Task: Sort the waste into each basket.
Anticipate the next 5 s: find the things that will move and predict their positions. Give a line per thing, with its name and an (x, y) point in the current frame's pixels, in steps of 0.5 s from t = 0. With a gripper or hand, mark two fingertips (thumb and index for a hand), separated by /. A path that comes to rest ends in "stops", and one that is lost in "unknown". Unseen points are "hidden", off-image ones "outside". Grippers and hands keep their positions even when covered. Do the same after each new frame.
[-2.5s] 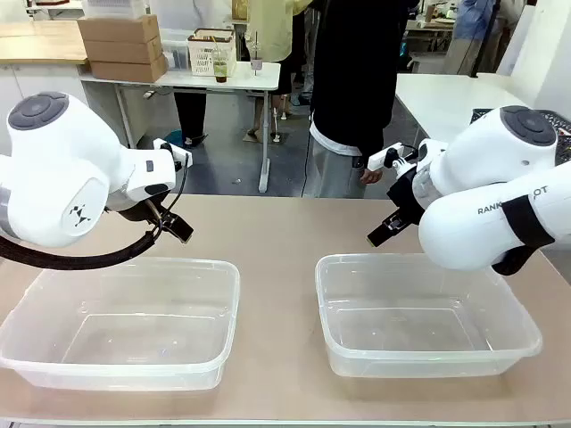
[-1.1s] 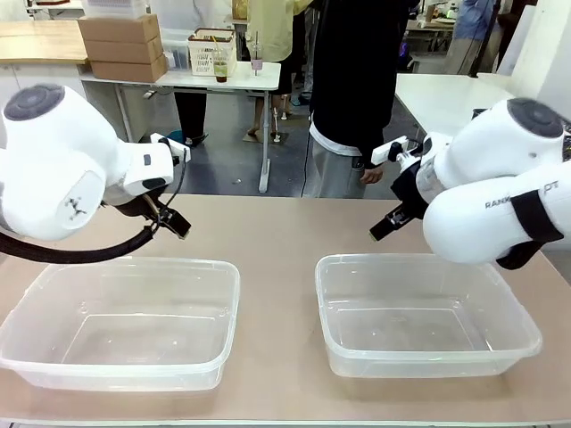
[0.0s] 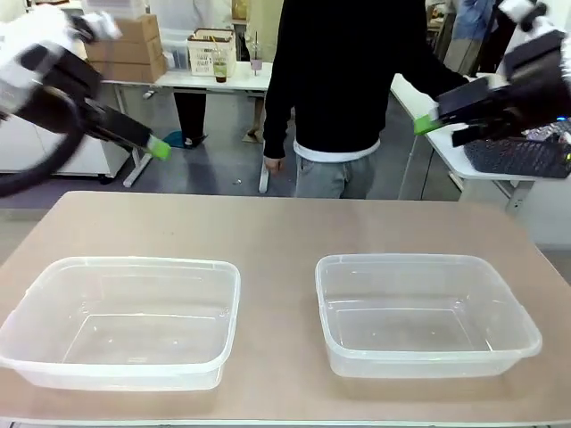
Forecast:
dark gray perforated basket: (522, 145) (497, 179) (481, 220) (480, 220) (479, 219) stops
crushed red can: hidden (489, 167) (473, 203) (472, 204) (470, 205) (470, 204) (466, 203) (470, 203) (475, 203) (471, 201) (467, 198)
small clear plastic bottle: hidden hidden (486, 237) (486, 236) (484, 234) (481, 231) (474, 228) stops
plastic bottle with blue cap and pink label: hidden hidden (500, 234) (501, 231) (505, 226) (502, 225) (494, 227) (494, 228) (495, 229) (492, 226) (489, 223)
hand on the left: (280, 168)/(274, 174) (282, 183)/(275, 189) (300, 188)/(295, 195) (356, 195)/(350, 206) (467, 205)/(464, 226) (479, 191)/(480, 211) (484, 199)/(481, 216) (479, 191)/(474, 209) (471, 178)/(464, 199) (469, 183)/(466, 203) (466, 188)/(468, 207)
hand on the right: outside (492, 143)/(511, 141) (497, 183)/(517, 182) (496, 186)/(515, 187) (493, 191)/(507, 196) (483, 190)/(496, 206) (475, 184)/(484, 194) (473, 181)/(481, 194) (473, 178)/(481, 198) (467, 174)/(476, 195) (461, 170)/(472, 192)
robot's left gripper: (159, 150)/(132, 143) (69, 70)/(74, 100) (80, 76)/(82, 102) (80, 154)/(59, 165) outside outside outside outside (23, 288)/outside (33, 301)/(14, 298) (36, 305)/(32, 304)
robot's right gripper: (452, 141)/(421, 124) (486, 131)/(486, 77) (482, 137)/(475, 87) (371, 182)/(340, 146) (291, 229)/(245, 212) (284, 251)/(235, 240) (278, 274)/(228, 265) (275, 304)/(220, 301) (259, 305)/(204, 304) (246, 319)/(225, 320) (246, 323)/(223, 325)

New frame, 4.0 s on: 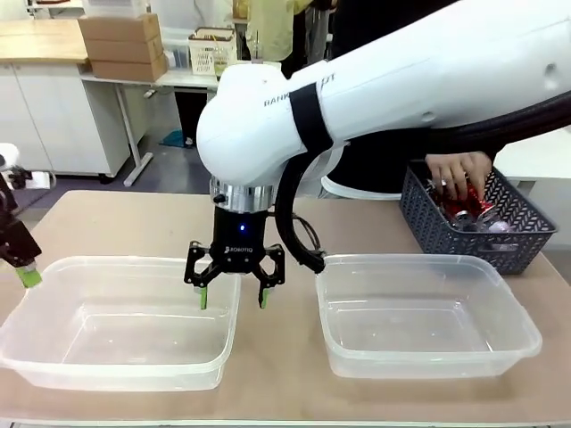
clear plastic tub: (123, 321) (123, 321) (123, 321) (127, 303) (132, 281) (137, 259) (138, 253) (194, 232) (247, 241) (266, 246) (267, 248)
crushed red can: (475, 203) (471, 201) (467, 198) (466, 196) (466, 194) (466, 192) (469, 182) (465, 195) (455, 197) (449, 198) (444, 196)
crushed black and silver can: (467, 221) (467, 221) (467, 221) (466, 219) (465, 217) (464, 214) (482, 210) (501, 221) (505, 220) (497, 218) (487, 212)
plastic bottle with blue cap and pink label: (495, 229) (492, 226) (489, 223) (487, 222) stops
hand on the left: (471, 178)/(464, 199) (469, 183)/(466, 203) (466, 188)/(468, 207) (467, 188)/(471, 206) (468, 187)/(474, 204) (469, 185)/(477, 202) (462, 177)/(468, 195) (464, 166)/(459, 182) (451, 178)/(446, 189) (447, 184)/(444, 195) (451, 187)/(452, 209)
hand on the right: (473, 178)/(481, 198) (467, 174)/(476, 195) (461, 170)/(472, 192) (458, 169)/(470, 190) (457, 168)/(468, 188) (455, 168)/(467, 185) (462, 169)/(478, 187) (463, 179)/(493, 207) (476, 210)/(511, 221) (480, 216)/(505, 221) (466, 183)/(482, 194)
robot's left gripper: (23, 288)/outside (33, 301)/(14, 298) (36, 305)/(32, 304) (40, 300)/(36, 300) (34, 289)/(30, 289) (29, 233)/(24, 234) (35, 226)/(29, 227) (88, 211)/(84, 213) (171, 208)/(167, 210) (178, 212)/(174, 214) (180, 215)/(176, 216)
robot's right gripper: (259, 305)/(204, 304) (246, 319)/(225, 320) (246, 323)/(223, 325) (240, 324)/(237, 324) (241, 312)/(238, 312) (277, 263)/(273, 264) (279, 256)/(275, 256) (315, 234)/(312, 234) (379, 246)/(377, 246) (362, 255)/(359, 254) (365, 256)/(362, 256)

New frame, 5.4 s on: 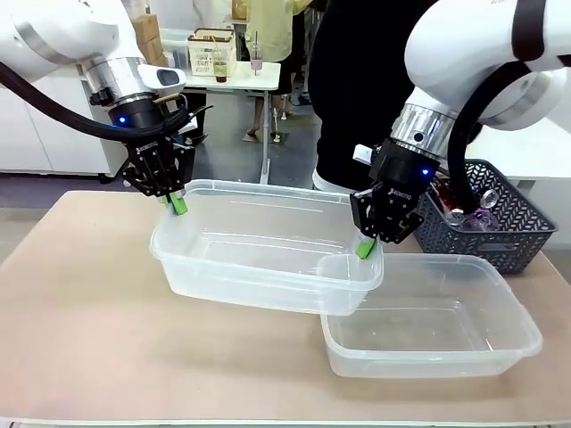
clear plastic tub: (267, 248) (267, 248) (267, 248) (267, 248) (267, 248) (267, 248) (267, 248) (267, 248) (268, 236) (282, 193) (278, 185)
crushed red can: hidden (301, 125) (283, 252) (292, 261) (296, 271) (298, 277) (298, 277) (299, 278) (302, 269) (314, 225) (307, 214)
crushed black and silver can: (482, 203) (477, 192) (480, 173) (373, 116) (307, 194) (269, 249) (269, 248) (275, 256) (278, 245) (289, 201) (287, 192)
dented red can: (449, 205) (449, 205) (449, 205) (449, 205) (445, 178) (376, 116) (260, 193) (236, 234) (238, 225) (251, 187) (248, 179)
hand on the left: outside (306, 116)/(272, 136) (287, 118)/(236, 134) (368, 103)/(371, 134) (345, 115)/(343, 143) (366, 103)/(379, 136) (275, 169)/(253, 200) (294, 170)/(277, 185) (273, 165)/(256, 173) (223, 123)/(241, 171) (217, 126)/(229, 171)
hand on the right: outside (473, 183)/(491, 200) (468, 171)/(487, 176) outside outside (389, 111)/(385, 134) outside (470, 138)/(467, 150) outside (363, 125)/(344, 180) (347, 133)/(328, 178)
robot's left gripper: (180, 214)/(176, 215) (180, 214)/(176, 215) (180, 214)/(176, 215) (180, 214)/(176, 215) (180, 214)/(176, 215) (180, 214)/(176, 215) (180, 214)/(176, 215) (180, 214)/(176, 215) (180, 214)/(176, 215) (194, 173)/(189, 174) (202, 156)/(199, 158)
robot's right gripper: (365, 256)/(362, 256) (365, 256)/(362, 256) (365, 256)/(362, 256) (365, 256)/(362, 256) (365, 256)/(362, 256) (364, 256)/(362, 256) (364, 256)/(362, 256) (364, 256)/(362, 256) (365, 256)/(362, 255) (372, 197)/(370, 196) (357, 183)/(355, 182)

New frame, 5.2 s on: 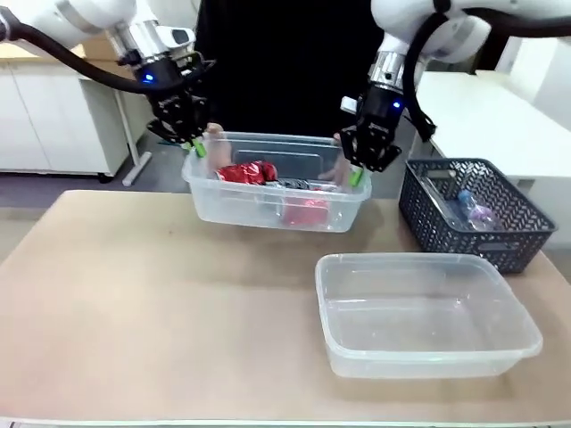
clear plastic tub: (277, 181) (277, 177) (277, 177) (277, 179) (277, 180) (277, 182) (277, 183) (277, 184) (274, 178) (258, 169) (203, 162)
crushed red can: (304, 210) (304, 206) (304, 207) (304, 208) (304, 209) (304, 211) (304, 212) (305, 212) (302, 206) (281, 196) (202, 185)
crushed black and silver can: (285, 189) (287, 185) (288, 185) (287, 187) (286, 189) (285, 190) (286, 191) (287, 192) (284, 186) (267, 176) (203, 160)
dented red can: (247, 176) (246, 170) (247, 171) (247, 173) (247, 175) (247, 177) (247, 178) (248, 178) (245, 173) (233, 163) (190, 146)
hand on the left: (215, 128)/(225, 171) (214, 122)/(223, 166) (215, 123)/(224, 167) (215, 125)/(227, 167) (216, 127)/(230, 167) (216, 129)/(232, 168) (216, 130)/(232, 169) (216, 130)/(232, 169) (213, 127)/(227, 166) (198, 121)/(209, 159) (145, 117)/(158, 145)
hand on the right: (340, 136)/(321, 177) (340, 132)/(319, 171) (341, 133)/(319, 172) (341, 134)/(320, 173) (340, 135)/(320, 173) (340, 137)/(320, 174) (340, 137)/(320, 175) (340, 138)/(321, 176) (336, 134)/(317, 172) (321, 128)/(303, 166) (280, 128)/(262, 163)
robot's left gripper: (203, 158)/(199, 160) (202, 153)/(198, 154) (206, 150)/(192, 155) (210, 136)/(185, 144) (216, 131)/(177, 142) (216, 133)/(177, 144) (216, 133)/(177, 144) (216, 133)/(177, 144) (199, 135)/(157, 143) (174, 165)/(128, 167) (249, 206)/(203, 207)
robot's right gripper: (356, 185)/(354, 185) (357, 180)/(355, 179) (362, 180)/(350, 176) (378, 168)/(356, 162) (393, 169)/(354, 159) (392, 169)/(353, 160) (392, 168)/(353, 159) (392, 168)/(353, 159) (410, 168)/(374, 151) (458, 200)/(419, 183) (520, 237)/(468, 227)

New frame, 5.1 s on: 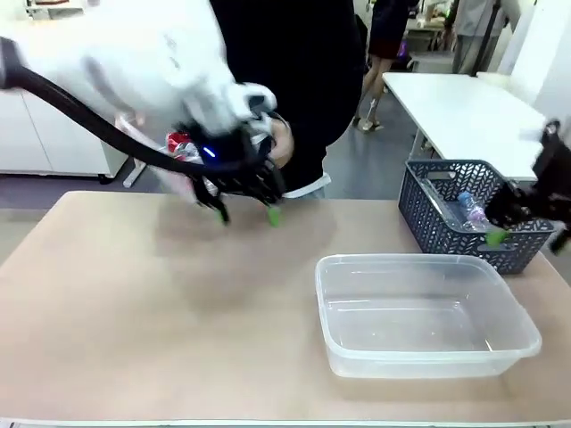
clear plastic tub: (192, 160) (105, 185) (96, 214) stops
clear plastic tub: (425, 315) (425, 315) (425, 315) (425, 317) (423, 317) (421, 317) (396, 288) (341, 235) (308, 212) (289, 198) (289, 199)
crushed red can: (186, 183) (83, 203) (80, 237) stops
crushed black and silver can: (190, 157) (117, 190) (111, 219) stops
dented red can: (181, 143) (144, 173) (135, 195) stops
small clear plastic bottle: (466, 223) (466, 223) (466, 223) (466, 223) (466, 223) (466, 223) (466, 223) hidden hidden (476, 216) (453, 188)
plastic bottle with blue cap and pink label: (481, 218) (481, 218) (481, 218) (481, 218) (481, 218) (481, 218) (481, 218) hidden hidden hidden (460, 206)
hand on the left: (134, 116)/(147, 143) (112, 136)/(119, 162) (95, 166)/(103, 177) outside outside (443, 144)/(437, 158) (474, 201)/(470, 218) (442, 178)/(451, 196) (454, 183)/(452, 199) (461, 190)/(454, 206) (430, 162)/(426, 184)
hand on the right: (272, 128)/(254, 162) (223, 161)/(234, 171) (365, 191)/(369, 198) (339, 185)/(344, 191) (395, 188)/(417, 196) (451, 190)/(490, 202) (471, 190)/(486, 200) (492, 210)/(509, 227) (475, 190)/(487, 208) (464, 192)/(489, 206) (456, 193)/(489, 201)
robot's left gripper: (276, 223)/(230, 223) (322, 240)/(276, 242) (331, 272)/(283, 272) (326, 306)/(276, 299) (323, 311)/(287, 305) (319, 308)/(309, 307) (306, 285)/(303, 285) (238, 230)/(235, 230) (196, 184)/(194, 185) (201, 186)/(199, 187) (201, 187)/(198, 187)
robot's right gripper: (552, 252)/(495, 242) outside/(527, 246) (569, 303)/(512, 293) (549, 331)/(506, 324) (533, 333)/(512, 330) (512, 330)/(506, 329) (505, 319)/(501, 318) (436, 247)/(433, 247) (374, 214)/(372, 213) (381, 213)/(378, 213) (381, 213)/(378, 213)

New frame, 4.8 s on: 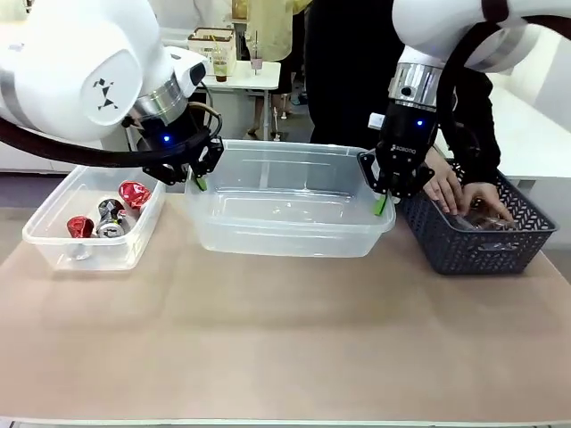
clear plastic tub: (289, 199) (289, 199) (289, 199) (289, 199) (289, 199) (289, 199) (289, 199) (289, 199) (289, 199) (289, 199) (281, 175)
small clear plastic bottle: (484, 221) (406, 138) (293, 132) (325, 210) (344, 202) (344, 203) (344, 203) (344, 203) (346, 203) (346, 203) (337, 177)
plastic bottle with blue cap and pink label: (464, 214) (453, 194) (449, 192) hidden (282, 125) (278, 214) (272, 235) (272, 236) (273, 238) (274, 238) (269, 210)
large clear plastic bottle: (446, 210) (450, 212) (450, 212) (450, 212) (451, 212) (449, 178) (319, 78) (278, 140) (273, 182) (270, 199) (266, 174)
hand on the left: (460, 196)/(455, 213) (385, 110)/(382, 141) (297, 121)/(271, 129) (393, 68)/(389, 92) (301, 124)/(260, 136) (305, 95)/(294, 103) (337, 69)/(332, 122) (281, 120)/(277, 141) (244, 116)/(252, 133) (223, 127)/(231, 138) (212, 116)/(219, 150)
hand on the right: (465, 212)/(512, 220) (442, 165)/(455, 171) (434, 176)/(451, 200) outside (426, 187)/(464, 214) (457, 160)/(471, 175) (385, 85)/(383, 104) outside (353, 128)/(348, 140) (319, 118)/(315, 128) (334, 113)/(328, 156)
robot's left gripper: (201, 187)/(198, 187) (201, 187)/(198, 187) (201, 187)/(198, 188) (201, 187)/(198, 188) (201, 187)/(198, 188) (201, 187)/(198, 188) (201, 187)/(198, 188) (201, 187)/(198, 188) (201, 187)/(198, 188) (201, 187)/(198, 188) (199, 164)/(196, 164)
robot's right gripper: (381, 213)/(378, 213) (381, 213)/(378, 213) (381, 213)/(378, 213) (380, 213)/(378, 213) (380, 213)/(378, 213) (380, 213)/(378, 213) (380, 213)/(378, 213) (380, 214)/(378, 213) (380, 214)/(378, 213) (380, 214)/(378, 213) (368, 187)/(365, 187)

